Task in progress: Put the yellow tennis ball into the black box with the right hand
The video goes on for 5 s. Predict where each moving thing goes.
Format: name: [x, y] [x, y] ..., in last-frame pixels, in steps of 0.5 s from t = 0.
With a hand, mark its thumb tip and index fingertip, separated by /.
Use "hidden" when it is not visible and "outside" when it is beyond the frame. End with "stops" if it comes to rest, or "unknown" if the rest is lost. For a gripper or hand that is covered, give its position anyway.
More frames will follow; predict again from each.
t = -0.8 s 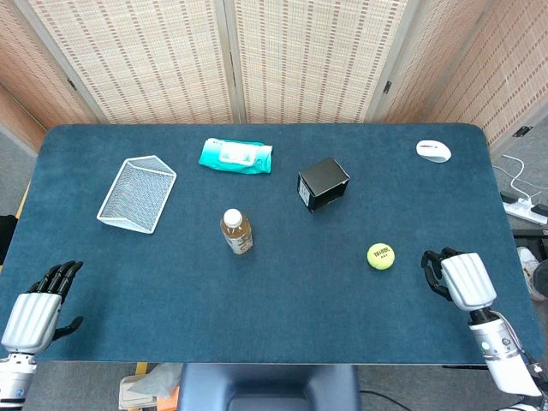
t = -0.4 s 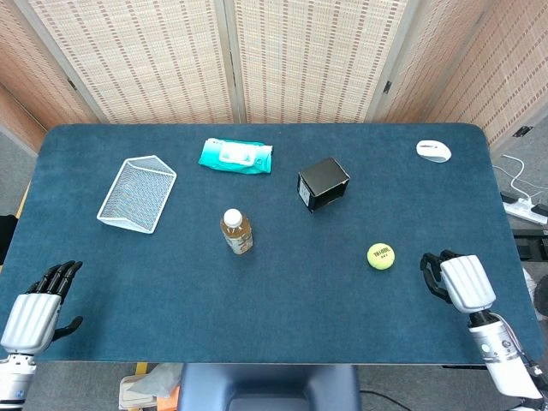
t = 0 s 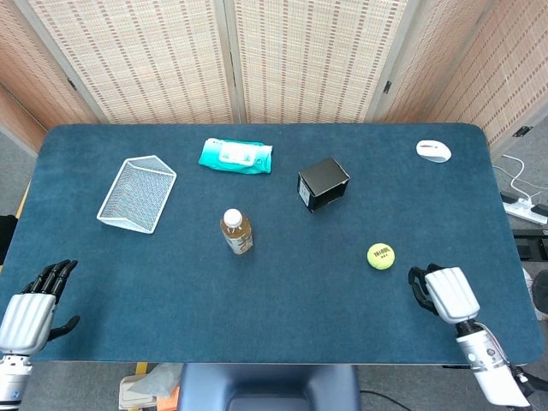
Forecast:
yellow tennis ball: [380, 256] [380, 256] [380, 256] [382, 253] [381, 252] [379, 250] [376, 244] [375, 235] [374, 227] [368, 217] [359, 207]
left robot hand: [78, 317]/[77, 261] [78, 317]/[77, 261] [77, 317]/[75, 261] [77, 317]/[75, 261] [77, 317]/[75, 261] [78, 317]/[76, 261] [78, 317]/[76, 261] [77, 316]/[75, 261] [75, 314]/[73, 259] [71, 311]/[68, 256] [65, 308]/[59, 253]
right robot hand: [413, 283]/[410, 280] [399, 282]/[398, 279] [387, 273]/[386, 271] [394, 267]/[393, 265] [394, 268]/[393, 264] [390, 265]/[389, 261] [384, 259]/[383, 256] [378, 251]/[378, 248] [374, 242]/[374, 240] [367, 235]/[367, 232] [355, 229]/[355, 225]

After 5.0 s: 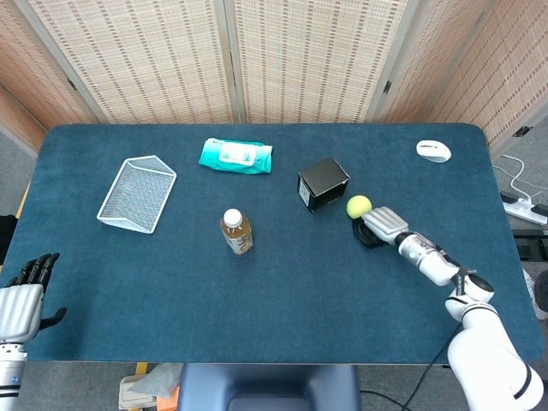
yellow tennis ball: [359, 207] [352, 201] [348, 198] [346, 197] [344, 197] [344, 199] [337, 194] [329, 188] hidden hidden [326, 187]
right robot hand: [355, 229]/[355, 225] [346, 223]/[346, 219] [339, 220]/[339, 216] [343, 217]/[342, 212] [347, 214]/[346, 210] [351, 214]/[350, 210] [352, 217]/[345, 213] [351, 223]/[336, 198] [352, 228]/[335, 193] stops

